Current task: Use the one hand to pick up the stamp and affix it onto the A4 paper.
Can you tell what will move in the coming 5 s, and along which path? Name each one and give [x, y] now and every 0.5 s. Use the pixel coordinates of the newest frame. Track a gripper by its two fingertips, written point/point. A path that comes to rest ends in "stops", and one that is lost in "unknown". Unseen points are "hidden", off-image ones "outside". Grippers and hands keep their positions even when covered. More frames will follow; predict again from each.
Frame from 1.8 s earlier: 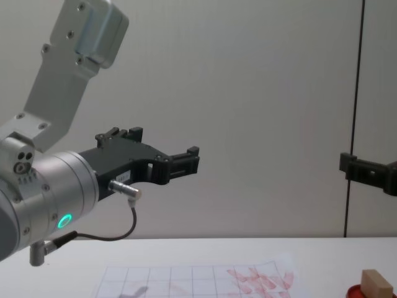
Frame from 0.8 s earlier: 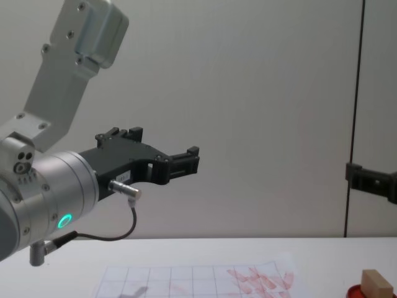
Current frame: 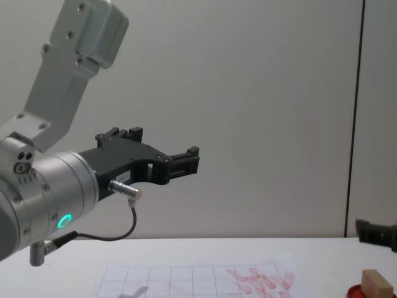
wooden stamp: [377, 287] [377, 287] [377, 287] [376, 287] [374, 288] [375, 289] [376, 289] [377, 290] [377, 285] [360, 228] [324, 219]
robot's right gripper: [361, 230]/outside [357, 258]/outside [356, 279]/outside [362, 287]/[385, 283] [367, 289]/[379, 286] [369, 284]/[382, 282] [370, 290]/[383, 289] [370, 297]/[382, 297] [370, 288]/[382, 287] [351, 229]/[364, 227] [317, 220]/[329, 217]

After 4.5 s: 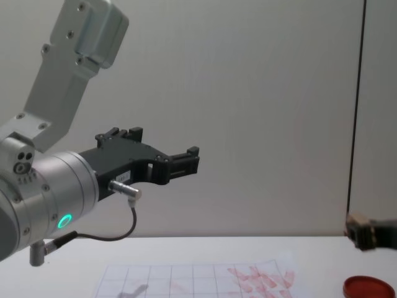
wooden stamp: [360, 228] [324, 219] [300, 250] [290, 267] [294, 276] [294, 282] [292, 284] [293, 284] [293, 283] [295, 276] [302, 220]
robot's right gripper: [351, 229]/[364, 227] [317, 220]/[329, 217] [294, 252]/[305, 249] [284, 270]/[295, 266] [289, 279]/[300, 275] [290, 289]/[300, 284] [288, 292]/[298, 288] [288, 291]/[298, 288] [289, 291]/[300, 288] [290, 279]/[301, 276] [296, 221]/[307, 218]

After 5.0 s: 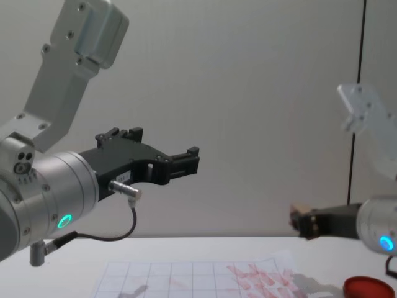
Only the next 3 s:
wooden stamp: [302, 220] [343, 214] [358, 239] [373, 265] [382, 281] stops
robot's right gripper: [296, 221]/[307, 218] [336, 215]/[348, 212] [367, 241]/[379, 238] [374, 273]/[386, 270] [367, 276]/[390, 270] [349, 245]/[394, 234] [358, 198]/outside

